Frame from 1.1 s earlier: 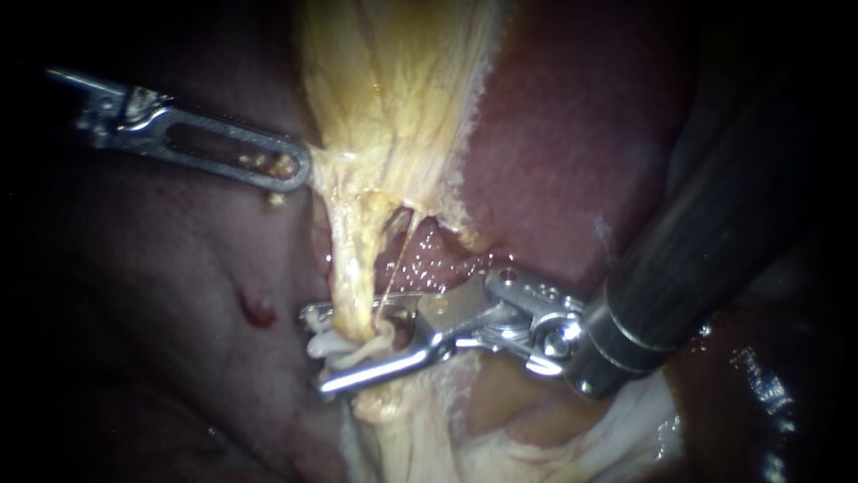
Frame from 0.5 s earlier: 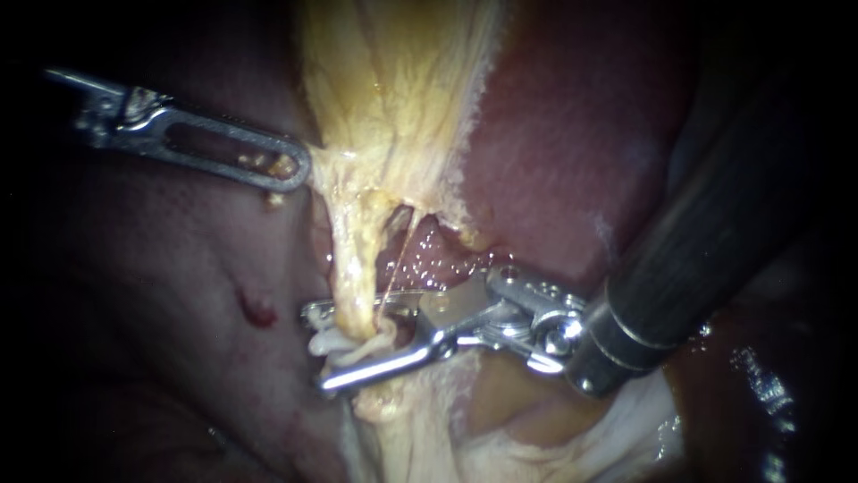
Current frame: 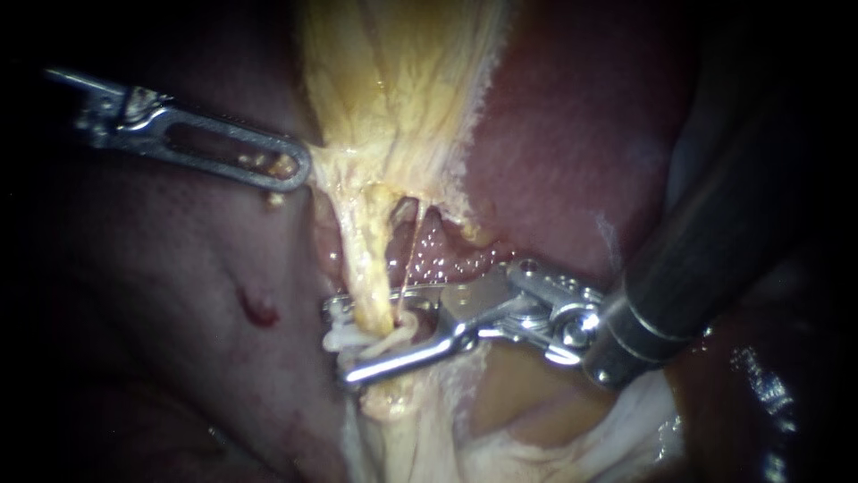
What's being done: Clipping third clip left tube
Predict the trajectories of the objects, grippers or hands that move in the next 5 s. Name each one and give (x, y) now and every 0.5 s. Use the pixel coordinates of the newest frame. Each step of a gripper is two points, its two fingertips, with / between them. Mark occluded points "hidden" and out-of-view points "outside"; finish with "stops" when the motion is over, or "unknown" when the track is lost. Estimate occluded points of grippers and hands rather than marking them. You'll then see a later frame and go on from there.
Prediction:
white surgical clip: (378, 330) (399, 313) (440, 298) (483, 282) (497, 282) (493, 284) (471, 293) (457, 295) (452, 288) (447, 286) (433, 289)
thin red artery: (409, 267) (425, 263) (441, 263) stops
right gripper: (326, 306)/(343, 378) (351, 288)/(367, 360) (391, 270)/(404, 343) (441, 256)/(448, 322) (455, 254)/(463, 323) (450, 254)/(456, 328) (427, 263)/(431, 339) (413, 266)/(417, 342) (410, 260)/(414, 332) (407, 257)/(411, 327) (392, 260)/(395, 334)

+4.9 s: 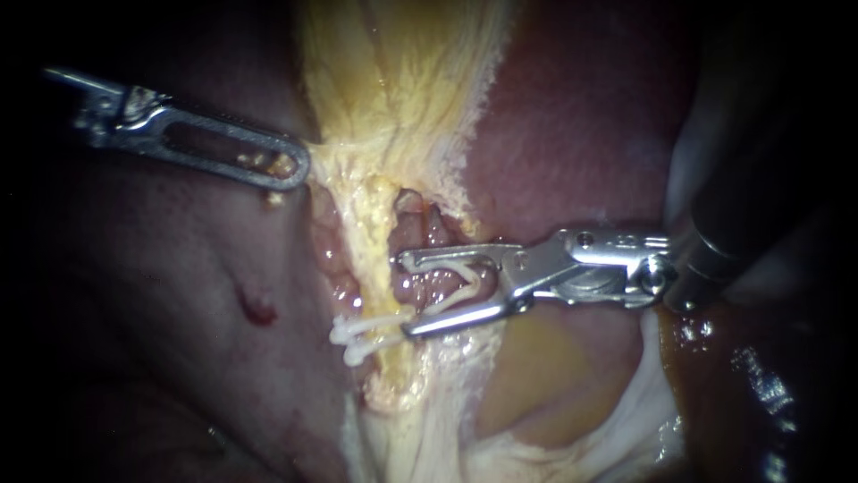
white surgical clip: (440, 287) (405, 295) (368, 313) (354, 316) (353, 304) (353, 297) (355, 304) (355, 310) (355, 313) (354, 310) (354, 302)
right gripper: (398, 259)/(404, 331) (366, 266)/(361, 342) (325, 283)/(329, 358) (306, 285)/(314, 361) (305, 275)/(313, 347) (303, 267)/(314, 340) (305, 274)/(314, 351) (304, 280)/(313, 358) (302, 288)/(310, 357) (301, 298)/(304, 336) (302, 295)/(303, 314)

